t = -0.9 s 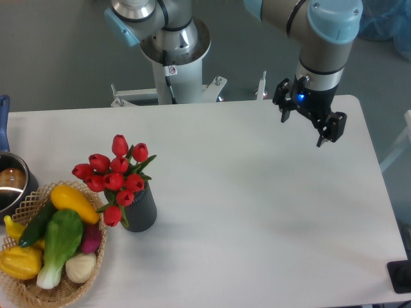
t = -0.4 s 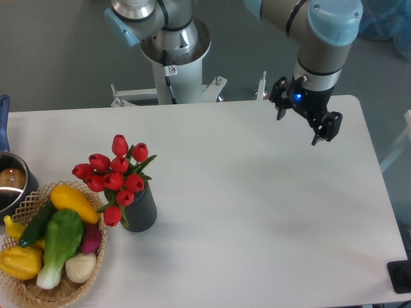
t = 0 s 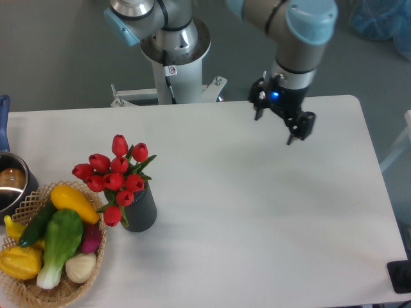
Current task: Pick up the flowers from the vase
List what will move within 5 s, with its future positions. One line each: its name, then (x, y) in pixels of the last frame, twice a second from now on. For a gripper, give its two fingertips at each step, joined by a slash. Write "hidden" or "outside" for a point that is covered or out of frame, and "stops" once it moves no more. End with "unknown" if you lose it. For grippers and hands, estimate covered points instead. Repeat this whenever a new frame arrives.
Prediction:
red tulip bouquet: (118, 180) (118, 180) (118, 180) (118, 180) (118, 180) (118, 180) (117, 180) (116, 183) (122, 179) (127, 167) (131, 152)
gripper: (290, 140)/(260, 117) (256, 141)/(228, 121) (225, 158)/(196, 134) (188, 170)/(161, 142) (164, 177)/(139, 146) (155, 182)/(131, 151) (137, 198)/(117, 167) (124, 188)/(122, 184) (127, 188)/(124, 184) (135, 174)/(132, 170) (132, 162)/(129, 158)

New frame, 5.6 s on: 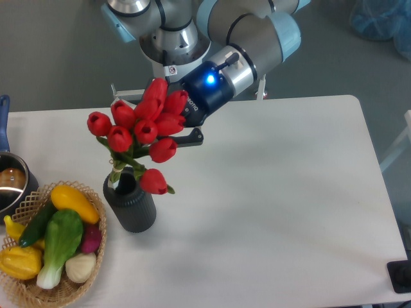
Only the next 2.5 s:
red tulip bouquet: (136, 135) (158, 124) (207, 138) (256, 151) (295, 162) (299, 167)
gripper: (134, 147)/(130, 143) (155, 139)/(151, 135) (196, 161)/(192, 157) (264, 166)/(264, 166) (304, 167)/(304, 167) (308, 162)/(308, 162)

